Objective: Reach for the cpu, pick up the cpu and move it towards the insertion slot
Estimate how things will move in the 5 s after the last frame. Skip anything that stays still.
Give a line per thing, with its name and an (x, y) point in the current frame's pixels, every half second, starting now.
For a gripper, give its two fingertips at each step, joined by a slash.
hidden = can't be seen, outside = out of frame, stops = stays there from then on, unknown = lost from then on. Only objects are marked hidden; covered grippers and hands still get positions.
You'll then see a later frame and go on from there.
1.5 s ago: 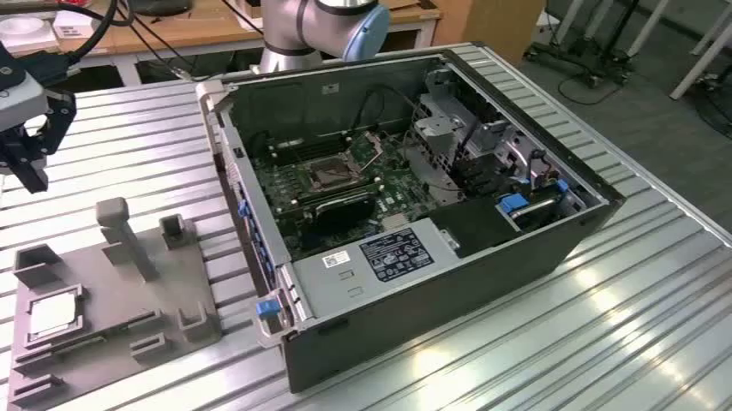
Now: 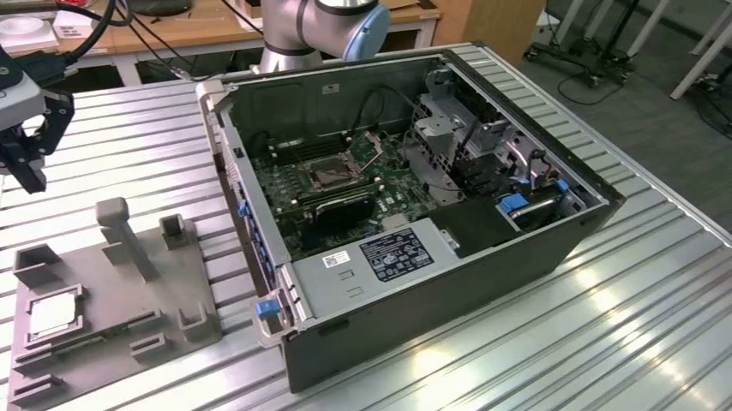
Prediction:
gripper: (42, 186)/(41, 186) (42, 186)/(41, 186) (41, 186)/(40, 186) (35, 187)/(34, 187) (31, 188)/(30, 188) (29, 188)/(29, 189) (27, 189)/(26, 189) (24, 190)/(23, 190) (20, 190)/(19, 191) (16, 191)/(15, 191) (14, 192)/(13, 192)

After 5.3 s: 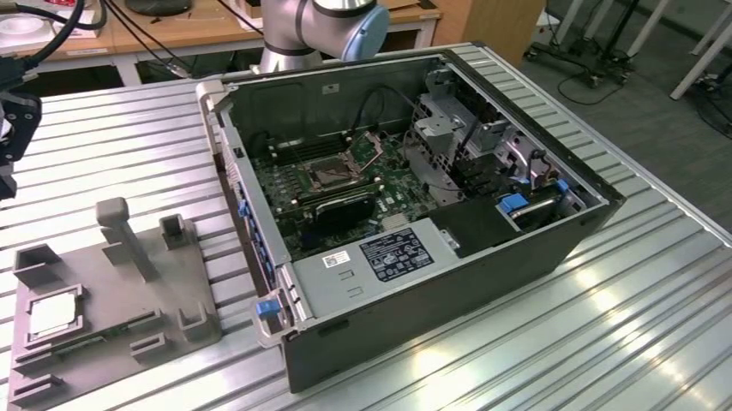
gripper: (13, 192)/(12, 192) (11, 192)/(10, 193) (7, 193)/(7, 193) (4, 194)/(3, 194) (3, 195)/(2, 195) outside outside outside outside outside (3, 195)/outside

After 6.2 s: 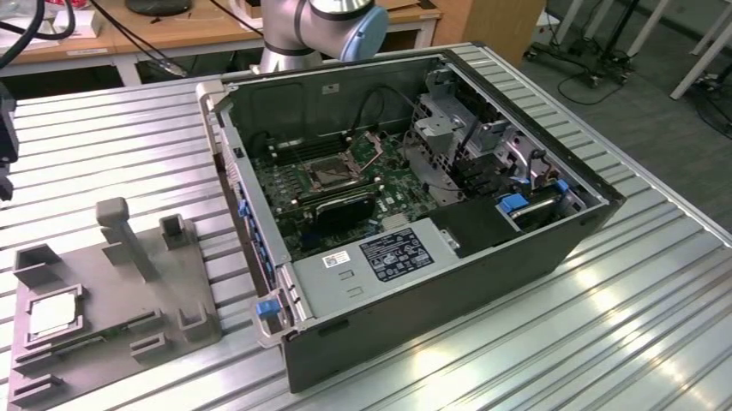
gripper: (10, 194)/outside (13, 199)/outside (16, 213)/outside (20, 227)/outside (25, 233)/outside (36, 233)/outside (38, 235)/outside stops

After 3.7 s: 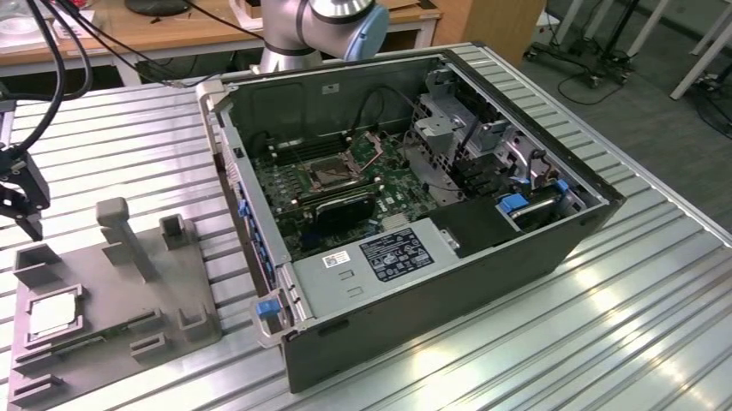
gripper: (38, 234)/outside (39, 234)/outside (40, 236)/outside (41, 237)/outside (42, 238)/outside (43, 238)/outside (44, 239)/outside (45, 241)/outside (47, 243)/outside (49, 245)/outside (52, 248)/outside

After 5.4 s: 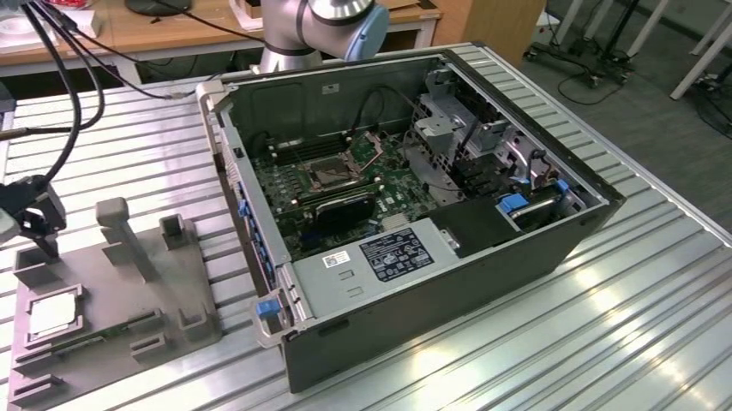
gripper: (54, 251)/outside (57, 254)/outside (59, 257)/outside (61, 259)/outside (63, 262)/outside (66, 268)/outside (68, 277)/outside (70, 283)/outside stops

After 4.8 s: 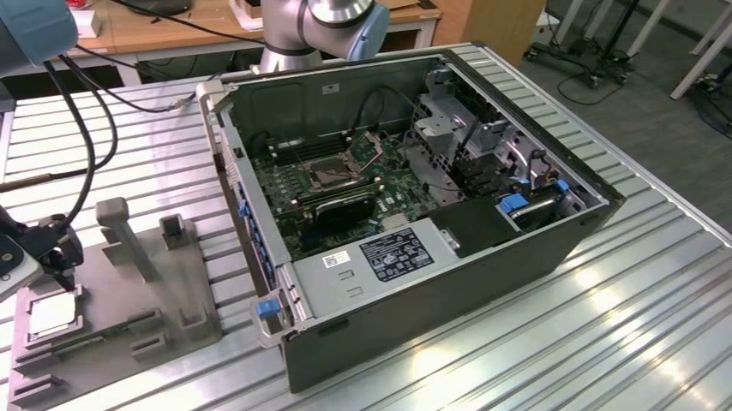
gripper: (70, 284)/outside (71, 286)/outside (75, 289)/(4, 312) (79, 293)/(9, 316) (82, 296)/(14, 319) (84, 298)/(17, 320) (85, 298)/(19, 319) (88, 300)/(23, 322) (90, 302)/(26, 324) (88, 304)/(31, 323) (85, 306)/(35, 323)

